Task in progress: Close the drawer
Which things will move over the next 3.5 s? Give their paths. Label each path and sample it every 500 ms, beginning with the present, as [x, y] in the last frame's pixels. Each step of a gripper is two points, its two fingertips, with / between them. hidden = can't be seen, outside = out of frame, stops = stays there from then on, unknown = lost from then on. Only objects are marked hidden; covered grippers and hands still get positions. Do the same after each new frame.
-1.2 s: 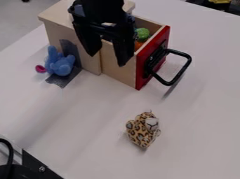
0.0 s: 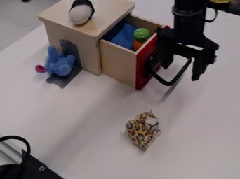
wooden drawer with red front: [132, 52] [133, 51] [134, 50] [133, 49] [133, 49] [132, 49] [115, 44] [98, 39]
black robot gripper: [165, 69]/[195, 80] [172, 70]/[198, 83] [178, 70]/[201, 87] [176, 73]/[198, 90] [167, 78]/[190, 94] [160, 81]/[181, 96] [143, 80]/[155, 87] [128, 74]/[135, 79]

